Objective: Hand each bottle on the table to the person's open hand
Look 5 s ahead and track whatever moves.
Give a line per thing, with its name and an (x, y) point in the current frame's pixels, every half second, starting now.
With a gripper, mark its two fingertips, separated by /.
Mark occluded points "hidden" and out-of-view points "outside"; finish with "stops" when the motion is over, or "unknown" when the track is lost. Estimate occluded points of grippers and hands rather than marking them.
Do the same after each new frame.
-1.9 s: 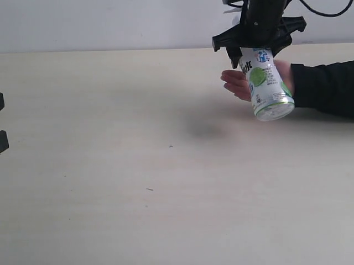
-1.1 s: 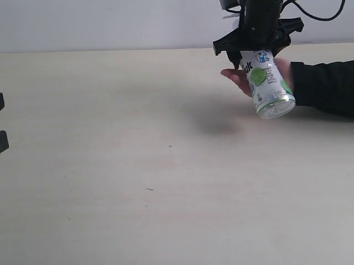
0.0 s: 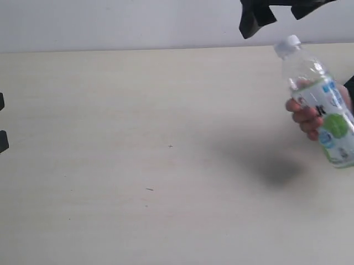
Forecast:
robot's left gripper: (4, 101)/(5, 101) (4, 101)/(5, 101) (4, 101)/(5, 101) (4, 101)/(5, 101) (4, 101)/(5, 101) outside (4, 100)/(4, 100) (4, 101)/(5, 101) (6, 104)/(6, 104) (6, 105)/(7, 105) (9, 112)/(10, 112)
robot's right gripper: (243, 32)/(293, 15) (301, 48)/(321, 40) (323, 66)/(324, 66) (334, 100)/(335, 100) outside outside outside stops

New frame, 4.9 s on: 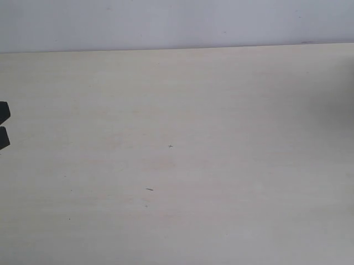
clear plastic bottle with lime label: hidden hidden hidden hidden hidden hidden hidden hidden hidden (341, 88) (347, 95)
robot's left gripper: (9, 112)/(10, 112) (9, 111)/(10, 112) (9, 111)/(9, 111) (0, 90)/(1, 90) outside outside outside outside outside outside outside

